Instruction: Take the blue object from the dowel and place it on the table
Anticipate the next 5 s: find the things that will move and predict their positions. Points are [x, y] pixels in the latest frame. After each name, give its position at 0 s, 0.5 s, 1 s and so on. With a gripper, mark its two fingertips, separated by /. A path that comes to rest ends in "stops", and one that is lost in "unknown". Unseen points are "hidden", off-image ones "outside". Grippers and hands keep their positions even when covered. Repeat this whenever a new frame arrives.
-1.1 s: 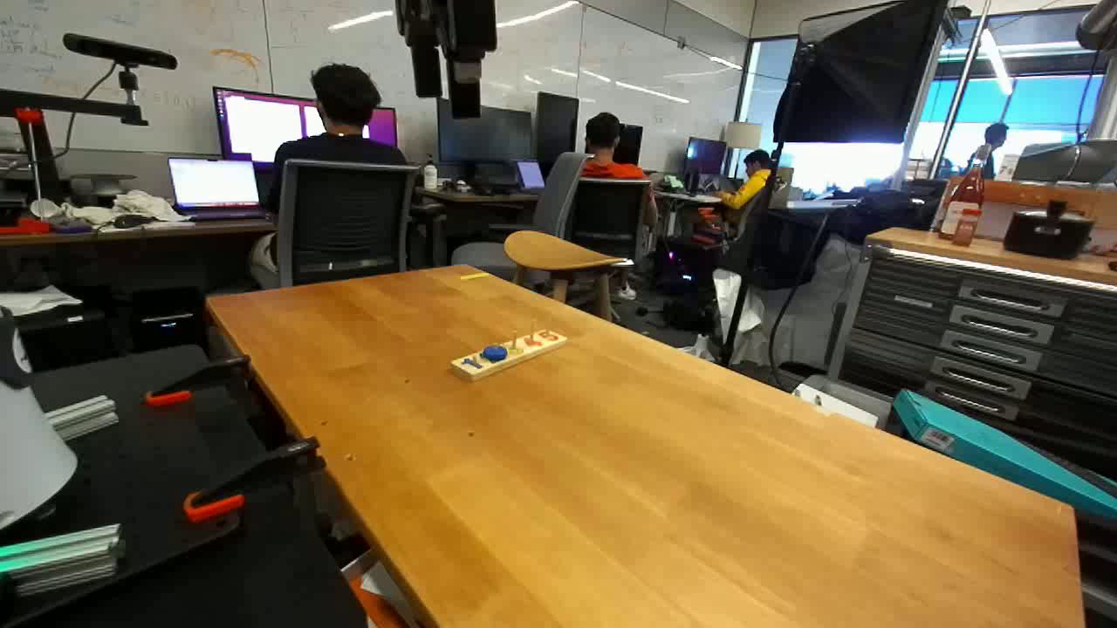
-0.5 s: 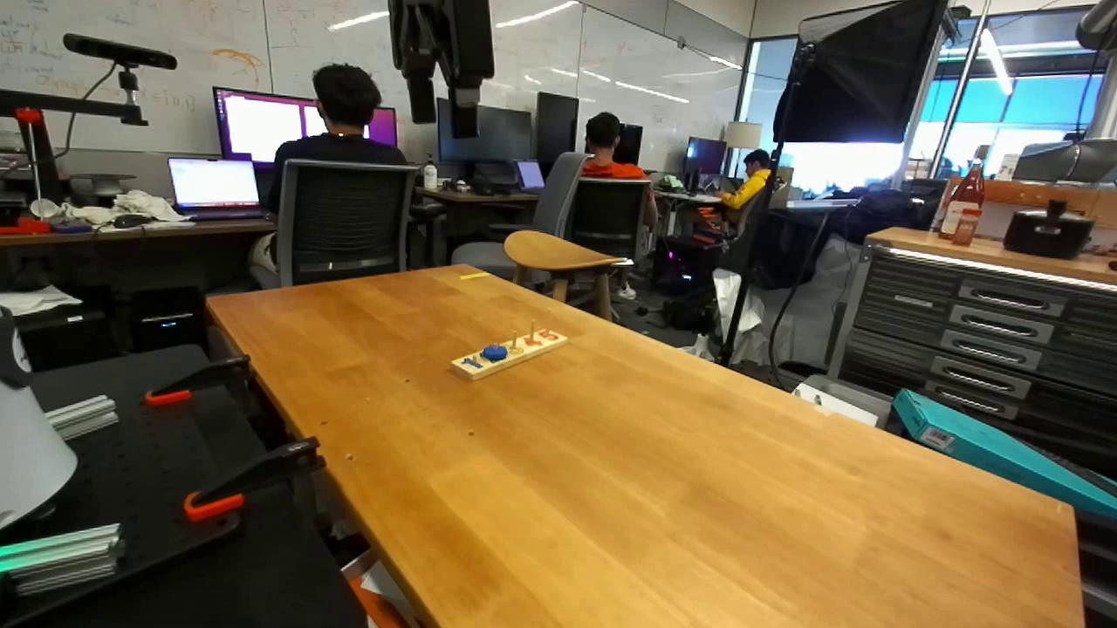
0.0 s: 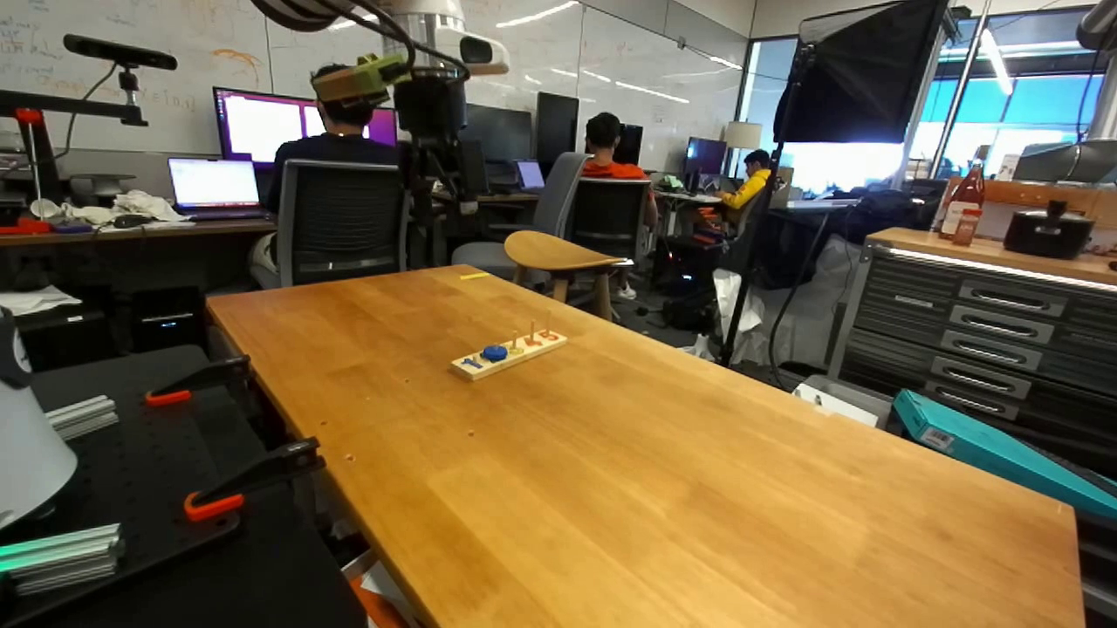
blue ring: [494, 352] [494, 352] [494, 352] [494, 352] [494, 352] [501, 343] [538, 330] [585, 381] [585, 391] [585, 402] [585, 410]
gripper: [466, 235]/[428, 228] [503, 296]/[463, 289] [521, 338]/[482, 327] [516, 350]/[479, 337] [505, 357]/[485, 349] [509, 347]/[492, 341] [551, 324]/[533, 318] [597, 402]/[577, 392] [578, 397]/[543, 382] [511, 302]/[465, 293] [493, 202]/[441, 201]

